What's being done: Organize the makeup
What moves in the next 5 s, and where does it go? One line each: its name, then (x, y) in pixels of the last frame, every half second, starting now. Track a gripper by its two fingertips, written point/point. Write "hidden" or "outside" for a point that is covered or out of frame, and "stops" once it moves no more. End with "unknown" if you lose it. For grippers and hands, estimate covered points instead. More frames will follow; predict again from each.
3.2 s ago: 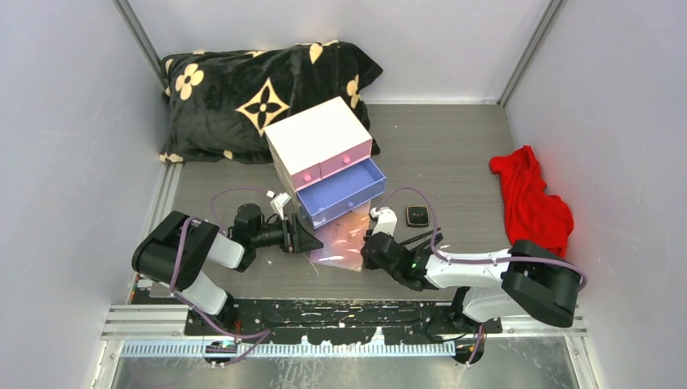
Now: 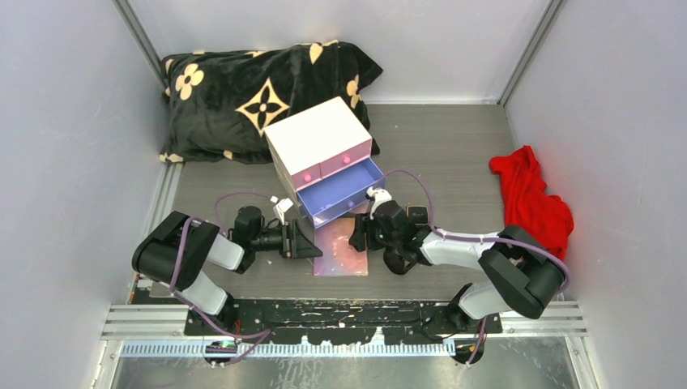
pink iridescent makeup palette: (340, 247) (339, 264) (337, 280) (340, 287) (340, 287) (339, 286) (337, 284) (332, 269) (332, 260) stops
robot's left gripper: (315, 252)/(323, 252) (314, 252)/(322, 252) (315, 247)/(321, 247) (314, 253)/(324, 255) (300, 240)/(317, 244) (291, 248)/(310, 250) (287, 253)/(307, 253) (285, 255)/(304, 254) (282, 261)/(302, 255) stops
robot's right gripper: (347, 243)/(362, 238) (348, 257)/(363, 250) (320, 278)/(323, 276) (301, 254)/(302, 254) (341, 280)/(343, 278) (352, 315)/(354, 313) (348, 316)/(350, 313) (338, 287)/(341, 285) (340, 270)/(347, 265) (355, 259)/(368, 252) (352, 256)/(364, 249)

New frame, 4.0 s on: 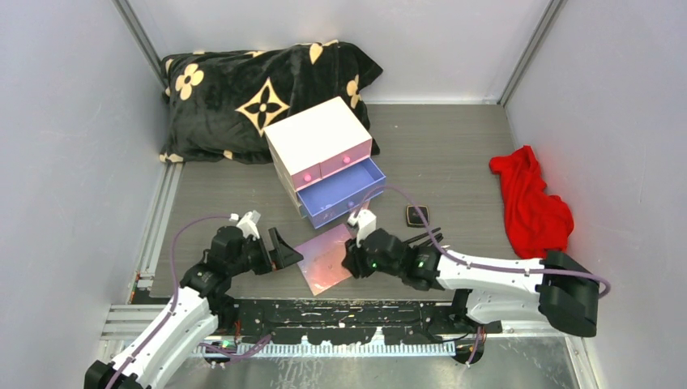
pink iridescent makeup palette: (332, 259) (332, 259) (332, 259) (332, 259) (332, 256) (333, 256) (341, 268) (347, 275) (347, 275) (347, 275) (343, 268)
robot's left gripper: (281, 261)/(301, 255) (281, 261)/(300, 253) (284, 264)/(303, 254) (292, 266)/(308, 258) (300, 258)/(304, 256) (301, 257)/(301, 257) (308, 251)/(309, 251) (311, 247)/(313, 247) (295, 255)/(316, 252) stops
robot's right gripper: (343, 263)/(350, 257) (354, 260)/(368, 252) (351, 256)/(364, 249) (346, 256)/(358, 249) (351, 249)/(357, 247) (353, 247)/(356, 246) (338, 262)/(338, 261) (331, 254)/(333, 253) (354, 277)/(355, 276) (363, 303)/(364, 301) (360, 298)/(362, 297)

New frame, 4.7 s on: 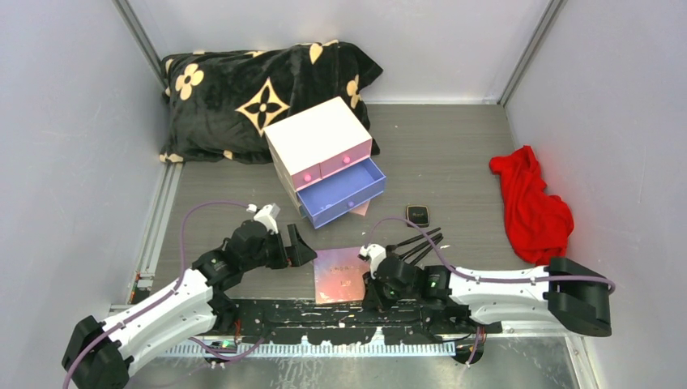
pink iridescent makeup palette: (347, 275) (340, 260) (334, 245) (335, 245) (336, 245) (338, 245) (340, 246) (341, 248) stops
robot's left gripper: (292, 255)/(316, 253) (290, 255)/(314, 253) (286, 254)/(310, 253) (290, 236)/(315, 240) (291, 233)/(316, 241) (306, 232)/(328, 244) (302, 233)/(324, 244) (299, 228)/(320, 237) (321, 234)/(337, 245) (321, 243)/(337, 255) (324, 239)/(340, 253)
robot's right gripper: (363, 305)/(365, 304) (357, 279)/(359, 277) (362, 255)/(366, 253) (366, 251)/(371, 249) (365, 249)/(371, 247) (368, 253)/(374, 252) (368, 262)/(373, 261) (368, 261)/(374, 260) (373, 257)/(379, 256) (375, 242)/(381, 241) (372, 238)/(379, 236)

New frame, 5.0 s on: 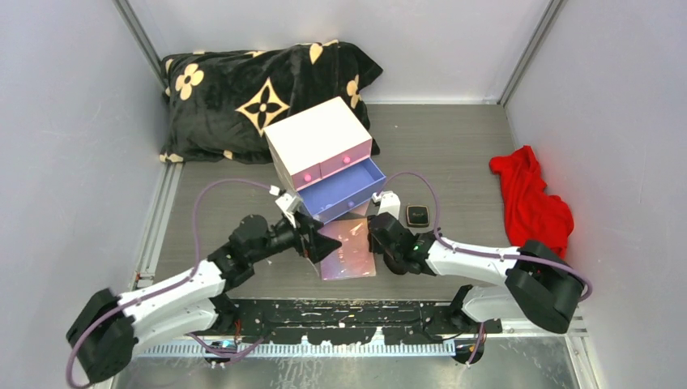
pink iridescent makeup palette: (347, 249) (347, 249) (347, 249) (342, 249) (337, 249) (337, 249) (337, 249) (337, 249) (335, 247) stops
robot's left gripper: (323, 224)/(340, 240) (305, 252)/(325, 260) (301, 252)/(320, 257) (299, 253)/(317, 256) stops
robot's right gripper: (369, 237)/(378, 235) (365, 245)/(377, 241) (371, 266)/(383, 262) (364, 269)/(376, 266) (365, 265)/(365, 265) (363, 252)/(365, 251) (364, 273)/(374, 270) (359, 280)/(369, 277) (354, 275)/(363, 272) (361, 266)/(361, 266) (366, 248)/(366, 248)

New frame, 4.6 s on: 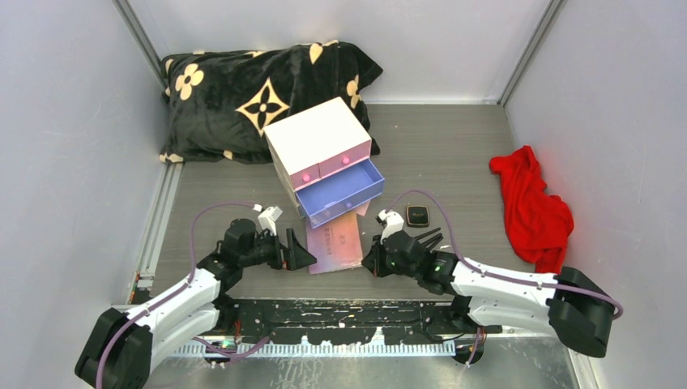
robot's right gripper: (363, 262)/(363, 262) (367, 248)/(367, 248) (361, 268)/(375, 264) (354, 260)/(373, 255) (350, 248)/(368, 244) (348, 245)/(365, 241) (345, 241)/(359, 236) (343, 239)/(356, 235) (350, 242)/(351, 242) (358, 235)/(358, 235) (365, 262)/(372, 260)

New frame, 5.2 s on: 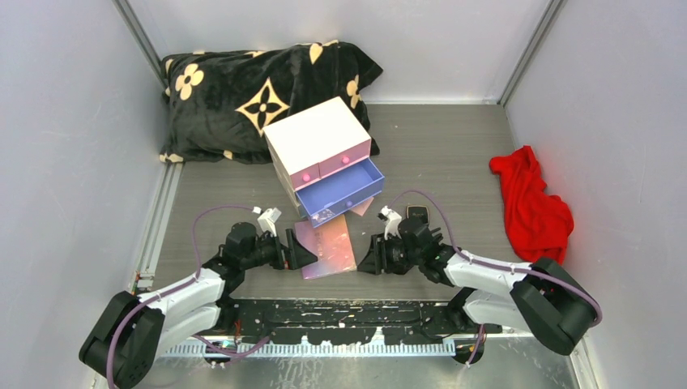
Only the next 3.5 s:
robot's right gripper: (358, 267)/(366, 265) (349, 266)/(357, 263) (348, 267)/(356, 265) (348, 267)/(349, 267) (352, 250)/(352, 250) (352, 270)/(362, 261) stops

